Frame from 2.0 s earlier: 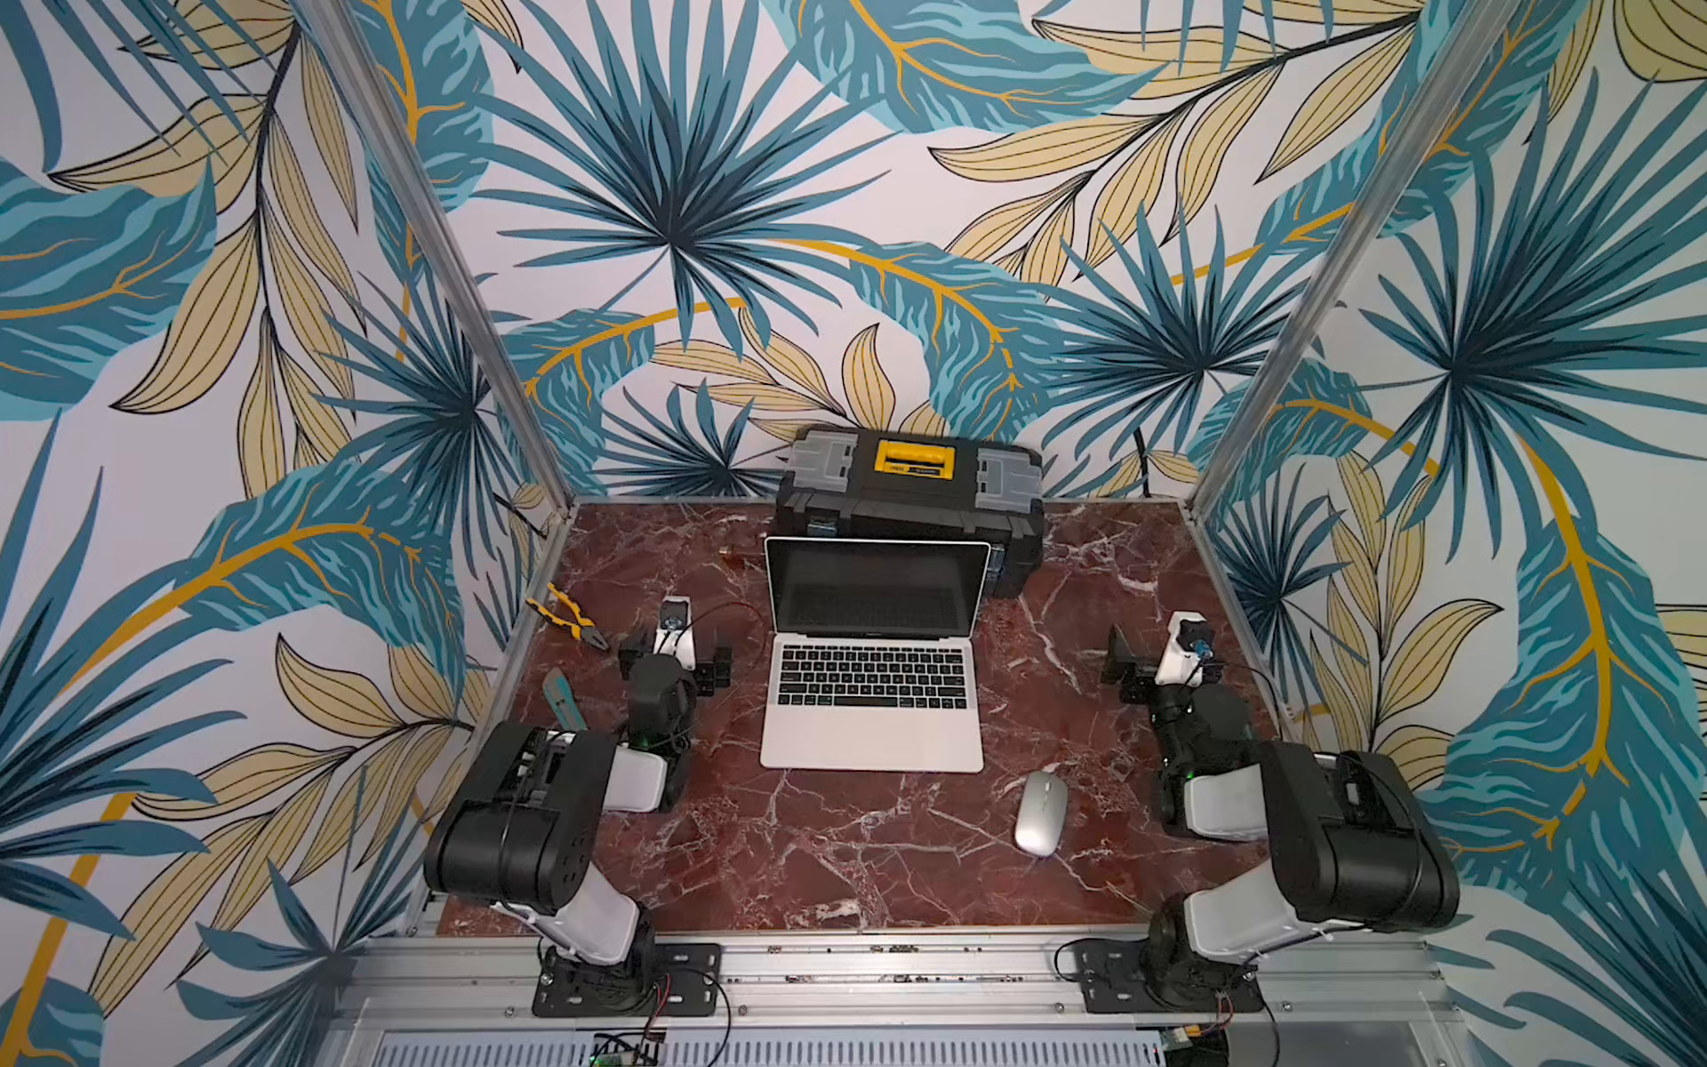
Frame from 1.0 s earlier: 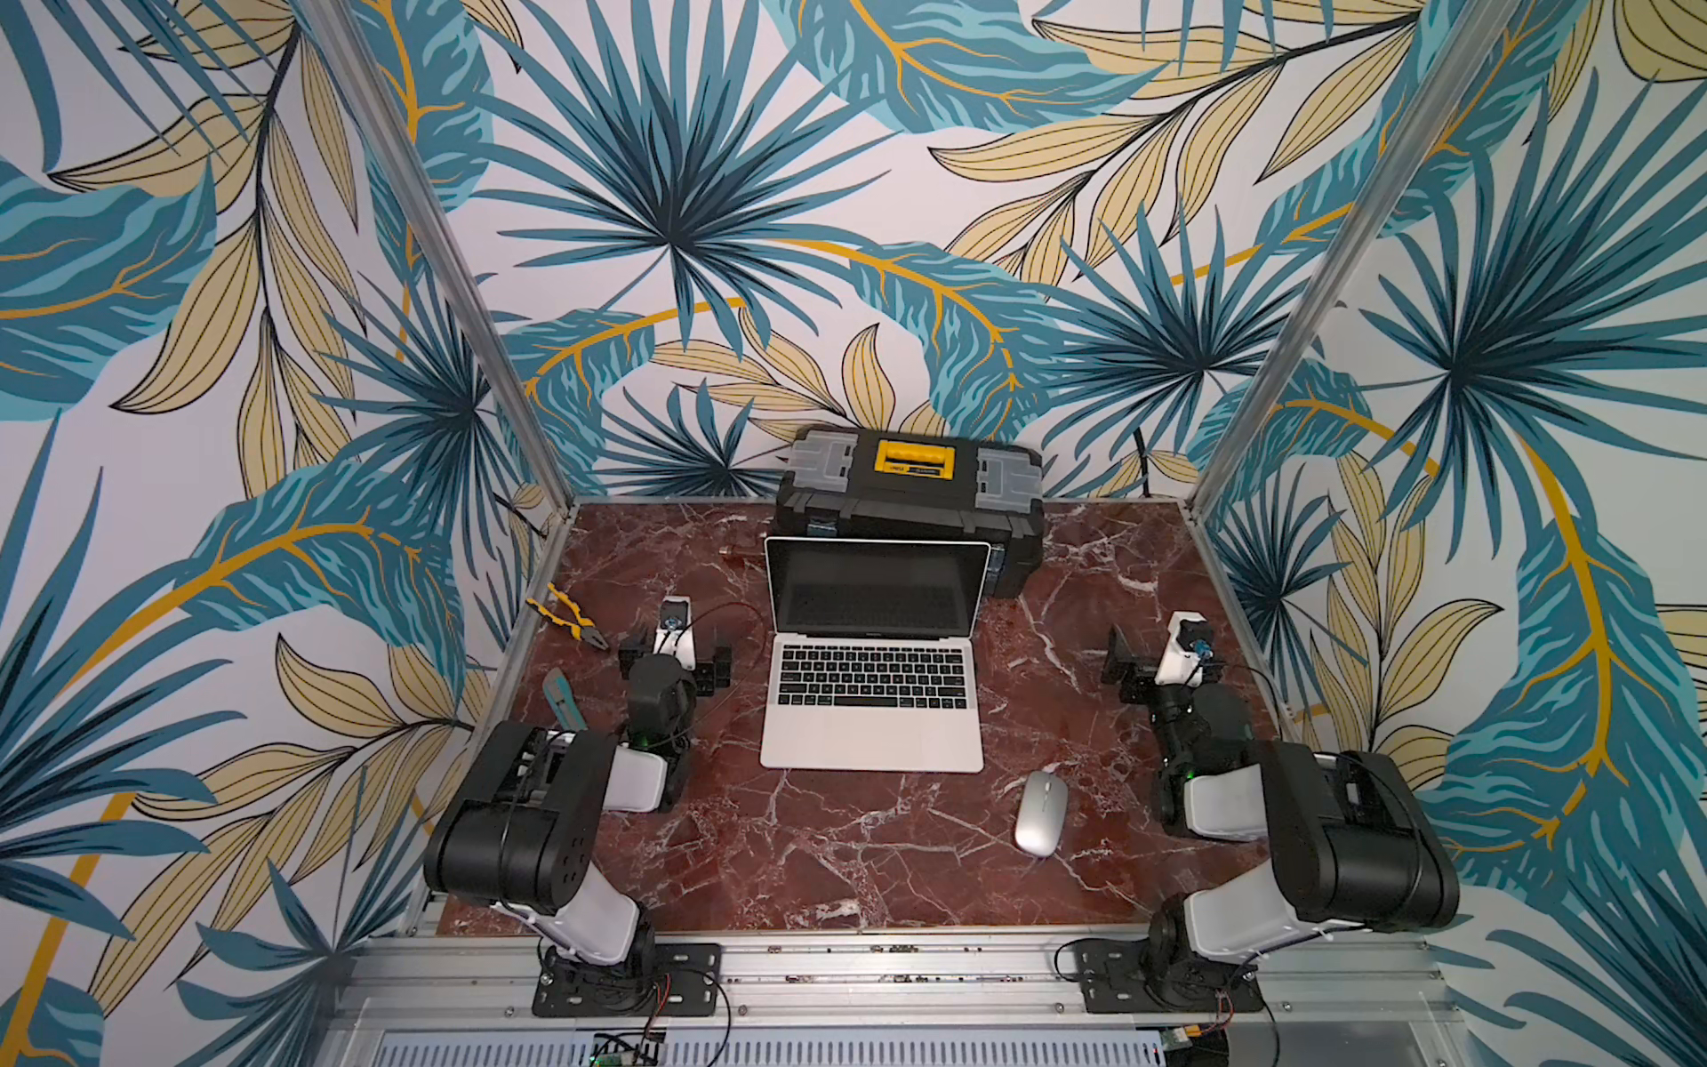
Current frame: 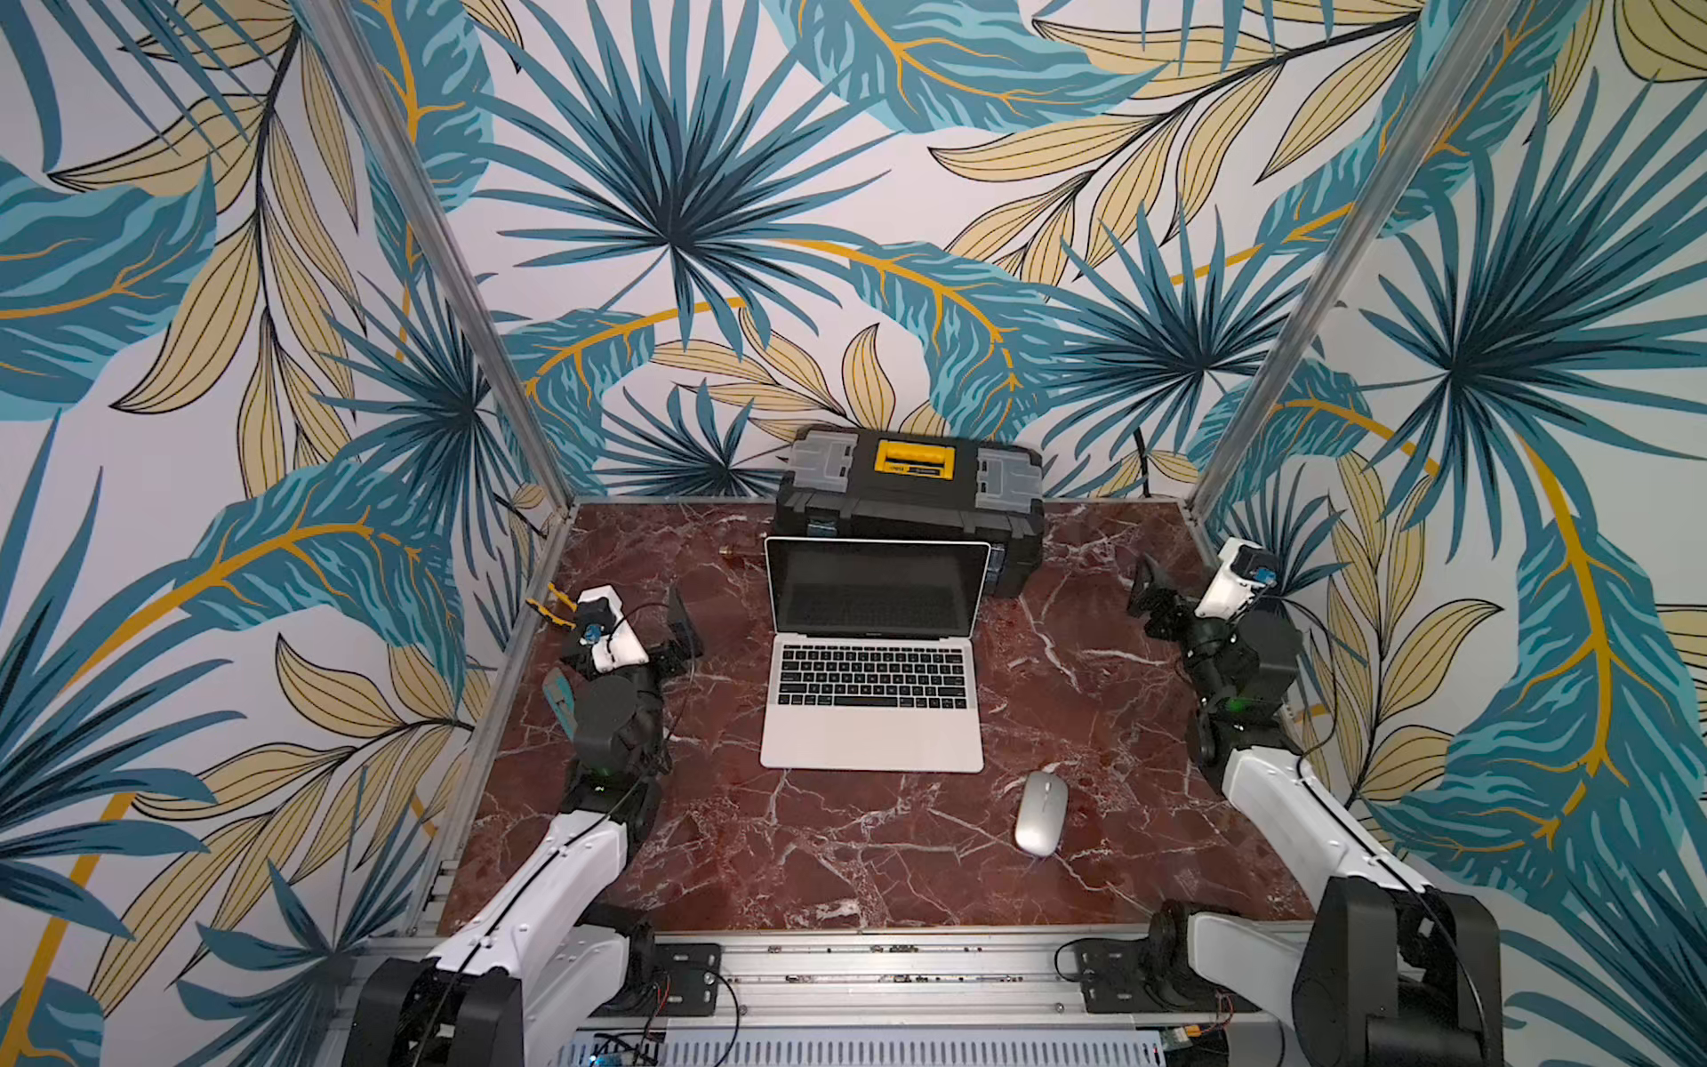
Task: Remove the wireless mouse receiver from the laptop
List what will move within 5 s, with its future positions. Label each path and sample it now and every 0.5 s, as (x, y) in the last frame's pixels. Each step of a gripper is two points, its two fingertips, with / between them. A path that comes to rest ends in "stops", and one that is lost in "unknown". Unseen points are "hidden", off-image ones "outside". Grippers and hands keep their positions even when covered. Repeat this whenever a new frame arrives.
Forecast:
white wireless mouse: (1040, 814) (1040, 814) (1040, 814) (1039, 815) (1034, 820) (1034, 822) (1032, 821) (1008, 771) (968, 651) stops
left gripper: (584, 614)/(675, 592) (660, 659)/(718, 655) (737, 705)/(760, 718) (799, 742)/(796, 769) (804, 744)/(801, 770) (806, 744)/(803, 771) (806, 750)/(803, 778) (828, 733)/(821, 761) (877, 686)/(867, 710) (929, 710)/(931, 727) (952, 712)/(957, 728)
right gripper: (1141, 558)/(1227, 576) (1096, 611)/(1157, 615) (1050, 664)/(1088, 654) (1014, 719)/(1036, 702) (1014, 779)/(1052, 786) (1009, 809)/(1059, 827) (1002, 810)/(1056, 828) (989, 762)/(1030, 771) (960, 646)/(979, 638) (969, 661)/(988, 653) (968, 667)/(987, 659)

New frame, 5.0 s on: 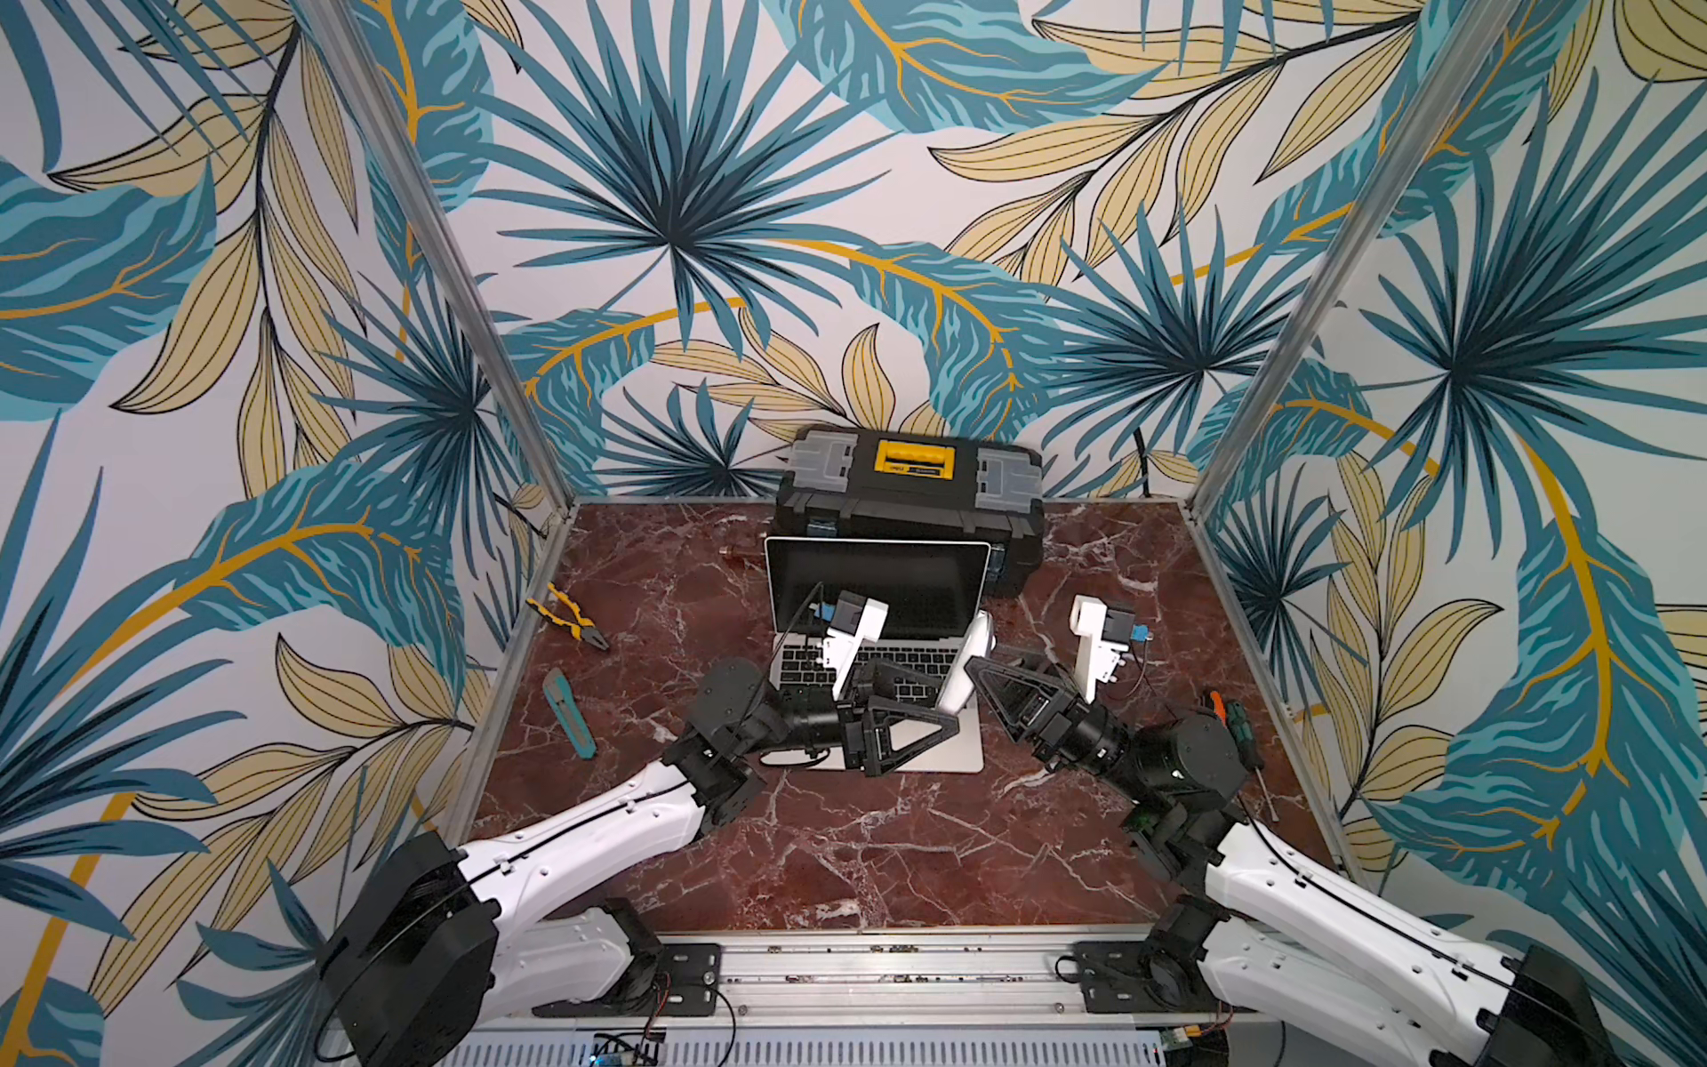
white wireless mouse: (965, 662) (965, 664) (960, 678) (914, 762) (922, 845) stops
left gripper: (952, 712)/(957, 728) (955, 704)/(960, 718) (950, 712)/(955, 726) (900, 770)/(920, 795) (910, 832)/(921, 870) (925, 828)/(922, 872) (930, 854)/(915, 894) (937, 909)/(904, 937) (950, 931)/(910, 957) (939, 911)/(898, 940) (937, 908)/(902, 934)
right gripper: (968, 667)/(987, 659) (965, 670)/(984, 662) (971, 672)/(992, 664) (1027, 663)/(1057, 639) (1027, 673)/(1050, 661) (1025, 692)/(1044, 684) (1016, 708)/(1031, 701) (1006, 723)/(1016, 715) stops

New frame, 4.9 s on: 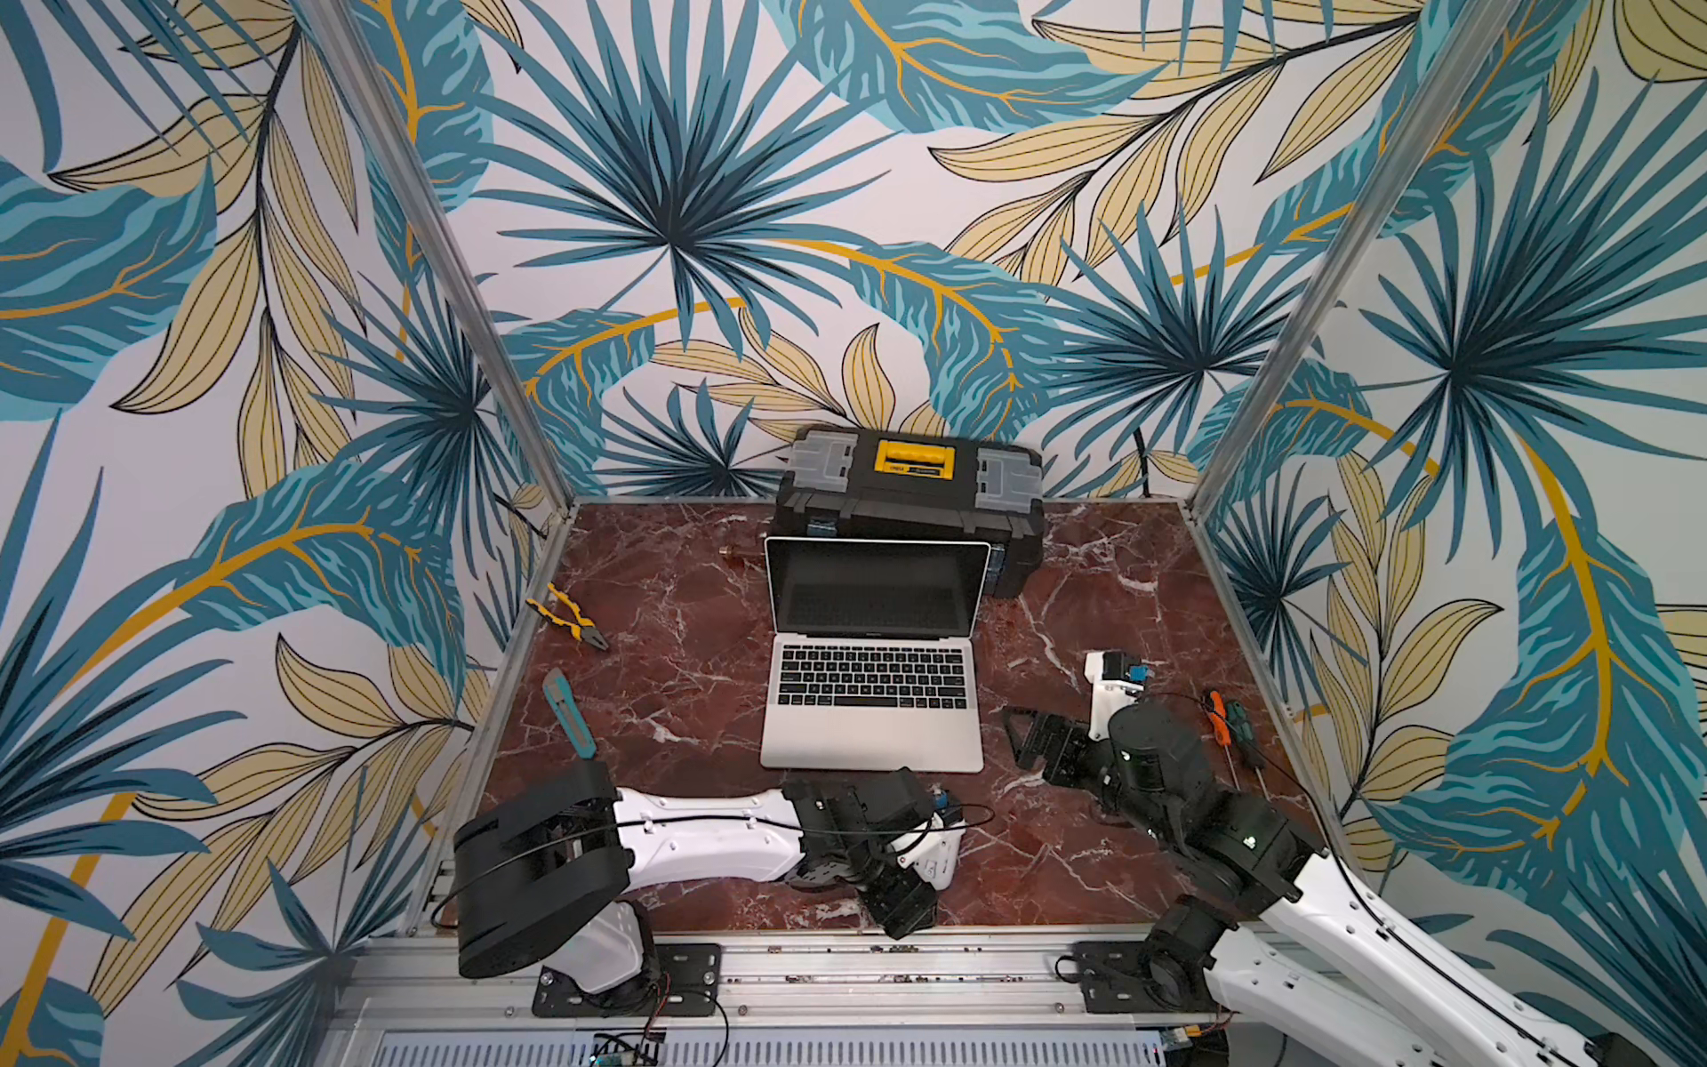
left gripper: (931, 907)/(896, 934) (961, 910)/(926, 935) (955, 864)/(924, 891) (896, 744)/(875, 776) (787, 696)/(784, 723) (787, 707)/(784, 734) (782, 704)/(779, 730) (772, 698)/(767, 725) (755, 688)/(744, 718) stops
right gripper: (1008, 720)/(1019, 712) (1005, 720)/(1016, 712) (1006, 707)/(1014, 694) (1014, 672)/(1016, 648) (971, 702)/(974, 675) (944, 720)/(950, 699) (926, 732)/(933, 711) (922, 724)/(928, 703) (942, 686)/(942, 667) (956, 690)/(952, 672) (971, 694)/(963, 678)

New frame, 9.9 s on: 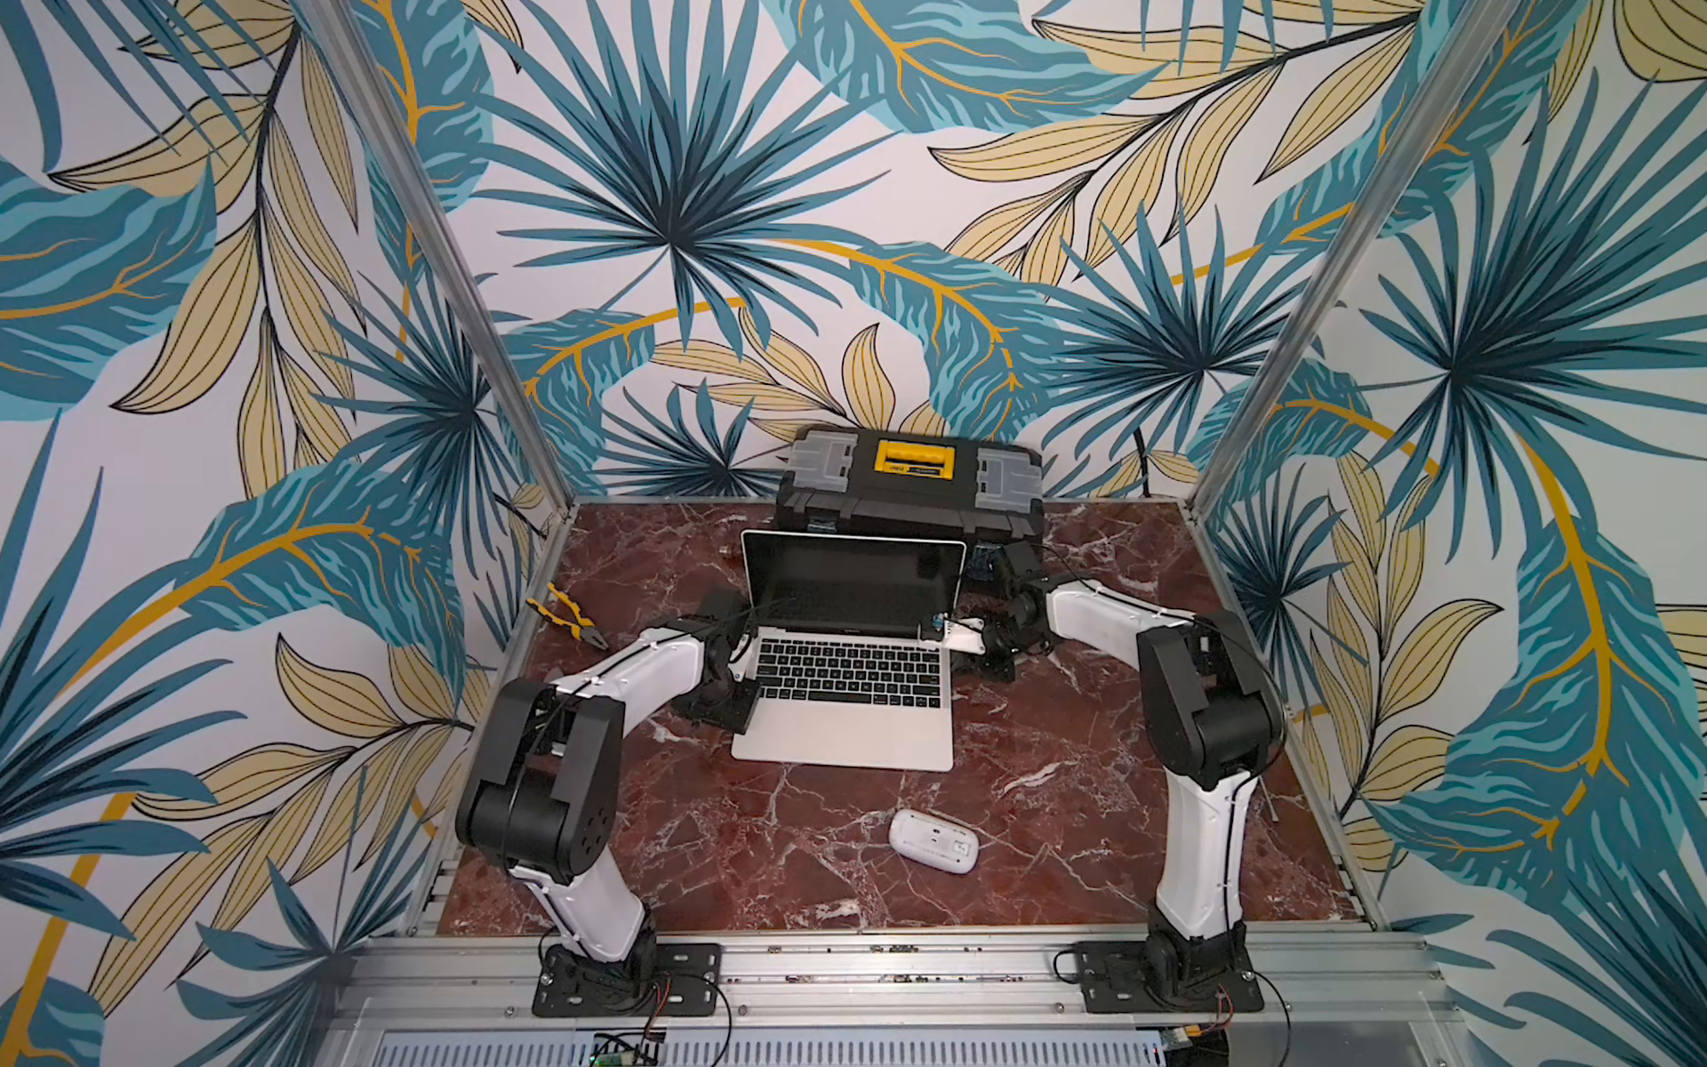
small USB mouse receiver: (955, 664) (957, 664) (972, 672) (983, 678) (974, 703) (970, 751) (964, 790) (944, 784) (948, 798) (970, 824) (975, 832)
left gripper: (755, 694)/(744, 731) (755, 694)/(744, 731) (755, 694)/(744, 731) (754, 687)/(742, 724) (802, 702)/(795, 726) (856, 762)/(851, 779) (876, 794)/(869, 813) (879, 798)/(871, 816) (874, 802)/(866, 821) (880, 818)/(872, 835) (889, 828)/(881, 844)
right gripper: (952, 670)/(952, 659) (957, 670)/(957, 659) (972, 677)/(972, 666) (983, 683)/(983, 672) (974, 708)/(974, 698) (970, 756)/(970, 745) (964, 795)/(964, 785) (944, 789)/(944, 778) (948, 803)/(948, 793) (970, 830)/(970, 819) (975, 837)/(975, 826)

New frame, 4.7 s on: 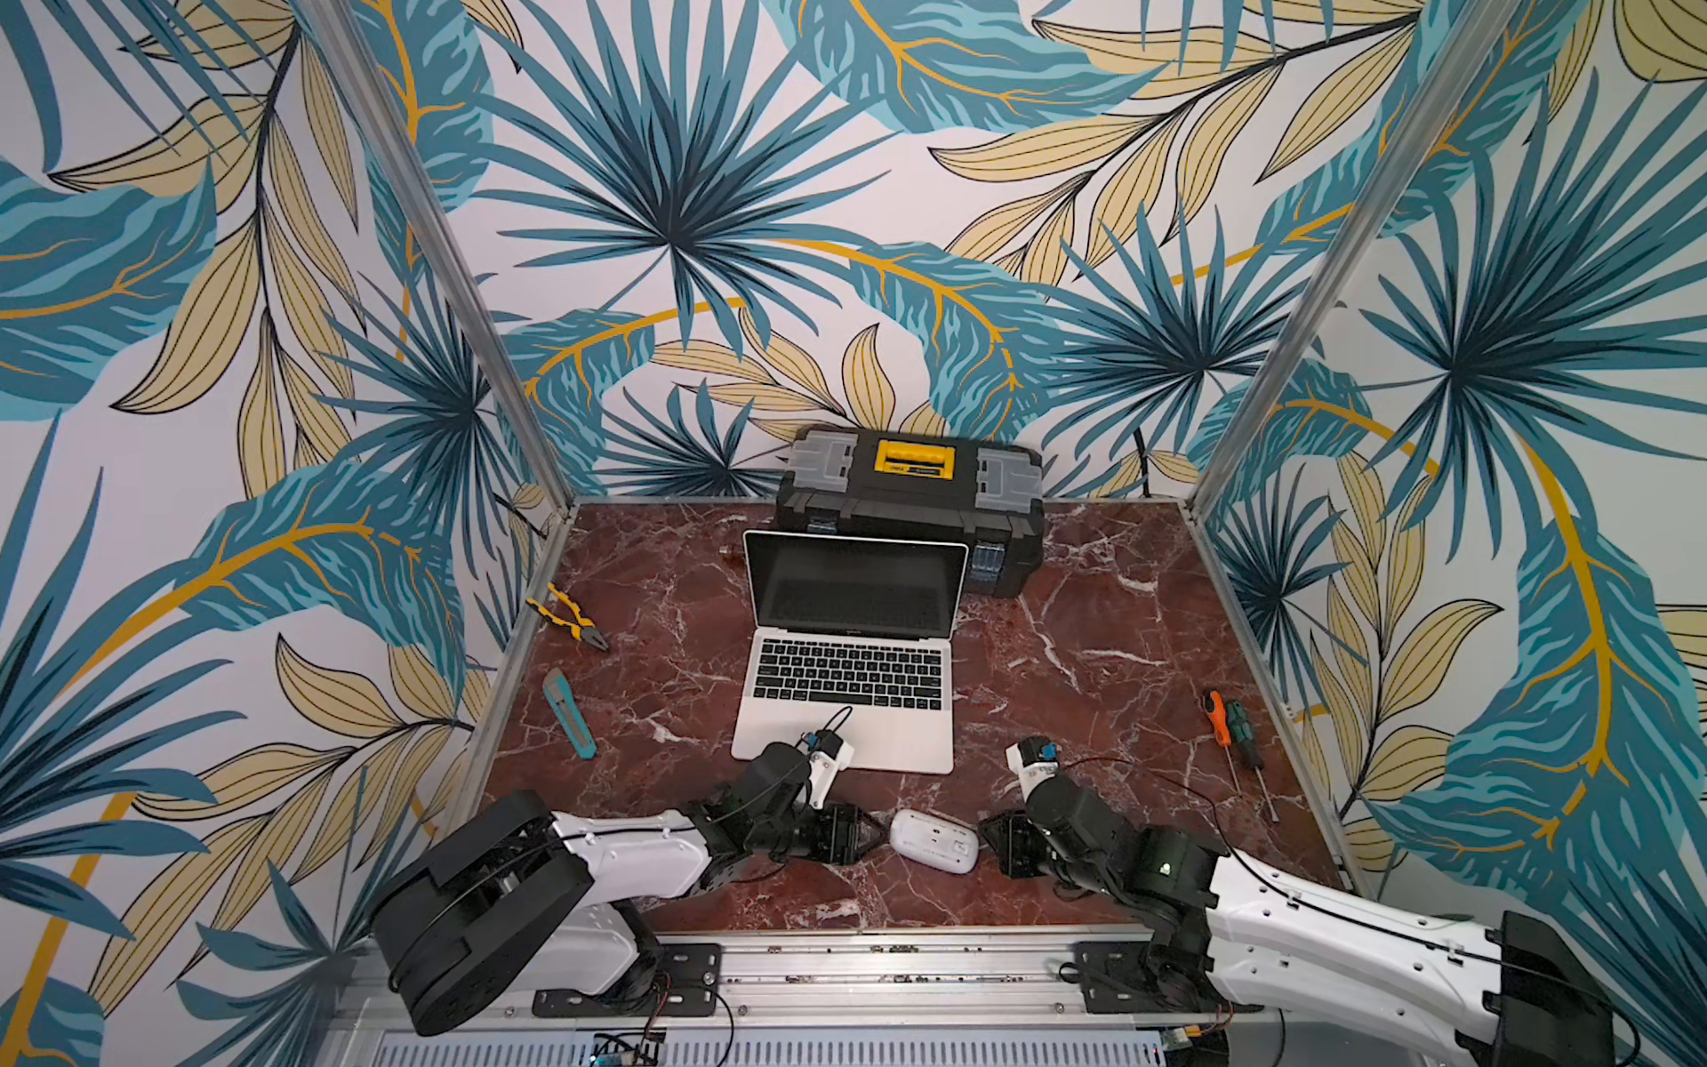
small USB mouse receiver: (979, 830) (973, 833) (967, 837) (962, 841) (957, 846) (939, 830) hidden hidden hidden hidden hidden
right gripper: (979, 835)/(979, 824) (973, 839)/(973, 828) (967, 842)/(967, 832) (962, 846)/(962, 836) (957, 851)/(957, 840) (939, 835)/(939, 824) (933, 828)/(933, 818) (928, 822)/(928, 811) (935, 836)/(935, 826) (942, 851)/(942, 840) (938, 851)/(938, 840)

